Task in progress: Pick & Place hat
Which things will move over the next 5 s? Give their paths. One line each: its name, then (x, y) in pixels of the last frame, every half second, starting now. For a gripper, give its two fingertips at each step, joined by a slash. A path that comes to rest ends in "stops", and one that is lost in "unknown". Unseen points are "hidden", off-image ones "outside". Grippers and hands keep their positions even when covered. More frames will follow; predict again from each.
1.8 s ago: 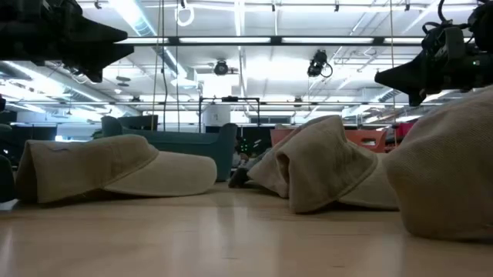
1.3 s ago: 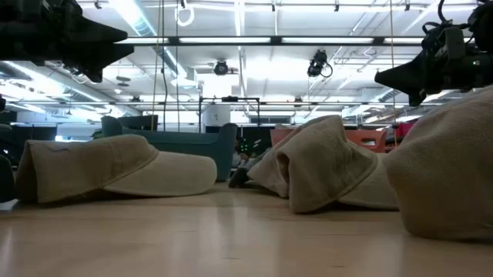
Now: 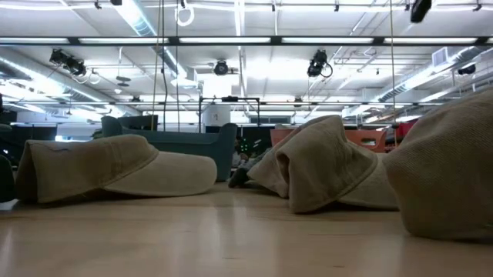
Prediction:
robot's right gripper: outside outside outside/(444, 23) outside outside outside (471, 39)/(470, 40) (350, 47)/(351, 47) (329, 87)/(329, 87) (322, 131)/(323, 131) (316, 130)/(323, 129)

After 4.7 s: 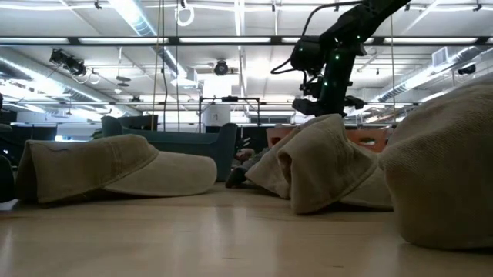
dark green visor: (269, 168) (269, 168) (269, 168) (269, 168) (269, 168) (272, 148) (280, 71) (312, 88) (331, 113) (331, 137) hidden
robot's right gripper: (320, 136)/(322, 136) (309, 111)/(317, 110) (264, 50)/(264, 58) (271, 138)/(267, 135) (272, 158)/(269, 156) (277, 148)/(277, 148) (287, 67)/(287, 67) (328, 65)/(328, 65) (332, 101)/(333, 101) (328, 126)/(328, 125) (322, 119)/(329, 118)

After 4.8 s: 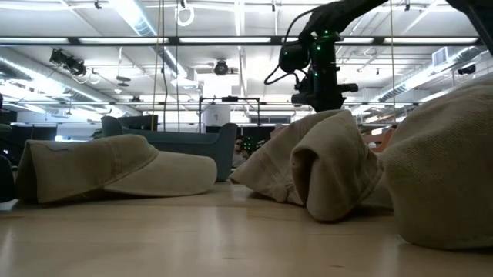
dark green visor: (5, 178) (5, 178) (5, 178) (5, 178) (5, 179) (5, 180) (6, 181) (33, 122) (67, 47) (104, 26) (135, 33)
robot's left gripper: outside outside outside (95, 27)/outside outside outside outside outside outside outside outside
robot's right gripper: (325, 127)/(330, 125) (317, 85)/(323, 86) (315, 6)/(319, 21) outside outside/(285, 14) outside/(281, 12) outside/(278, 10) outside/(272, 5) outside outside/(233, 24) outside/(222, 6)

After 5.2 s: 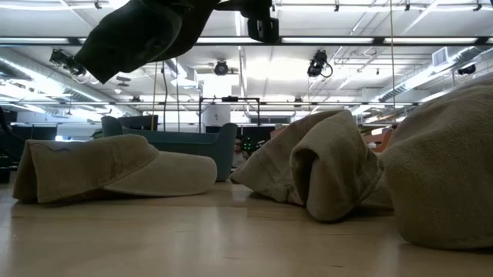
dark green visor: (145, 33) (164, 36) (208, 45) (270, 60) (324, 82) (340, 115) (353, 130) (356, 133) (359, 136) stops
robot's left gripper: outside (181, 0)/(178, 2) (183, 8)/(177, 6) (174, 15)/(176, 9) stops
robot's right gripper: outside/(219, 6) outside (224, 14)/(224, 15) (297, 51)/(298, 52) (333, 57)/(333, 58) (341, 102)/(342, 102) (360, 118)/(368, 120) (368, 87)/(375, 90) (352, 84)/(357, 86) (357, 110)/(359, 110) (348, 115)/(362, 116)

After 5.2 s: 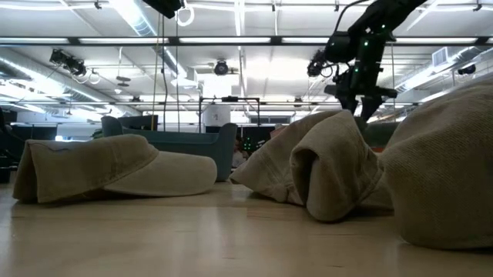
dark green visor: (360, 137) (348, 128) (334, 120) hidden hidden hidden hidden hidden hidden hidden hidden
beige visor: (114, 170) (114, 170) (114, 170) (114, 170) (114, 170) (114, 170) (114, 170) (114, 170) (118, 171) (122, 172) (131, 169)
robot's left gripper: (173, 17)/(178, 9) (173, 17)/(178, 9) (173, 17)/(178, 9) (173, 17)/(178, 9) (173, 17)/(178, 9) (174, 16)/(180, 8) (146, 35)/(156, 26) (128, 83)/(148, 74) (128, 151)/(152, 140) (140, 159)/(163, 148) (158, 157)/(159, 156)
robot's right gripper: (347, 125)/(361, 125) (348, 123)/(349, 123) (329, 114)/(329, 114) (334, 126)/(336, 125) (342, 118)/(346, 119) (341, 143)/(341, 143) (334, 125)/(334, 125) (338, 68)/(340, 70) (348, 53)/(354, 64) stops

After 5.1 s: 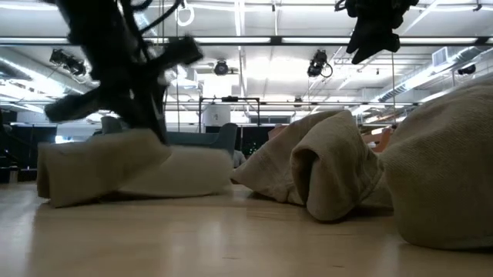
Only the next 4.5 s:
beige visor: (132, 168) (153, 86) (163, 80) (170, 106) (165, 126) (158, 133) (153, 139) (156, 150) hidden hidden
crumpled beige cap: (320, 167) (336, 159) (337, 166) stops
robot's left gripper: (166, 146)/(167, 146) (175, 47)/(175, 46) (186, 71)/(187, 71) (189, 93)/(189, 93) (182, 122)/(182, 122) (176, 133)/(177, 133) (173, 138)/(179, 139) (150, 102)/(161, 104) (173, 42)/(183, 36) (182, 19)/(192, 9)
robot's right gripper: (348, 53)/(353, 63) (348, 53)/(353, 63) (348, 53)/(353, 63) (348, 53)/(353, 63) (348, 53)/(353, 64) (348, 53)/(353, 64) (347, 56)/(352, 66) (348, 53)/(353, 64) (347, 27)/(349, 45) (378, 28)/(376, 55)

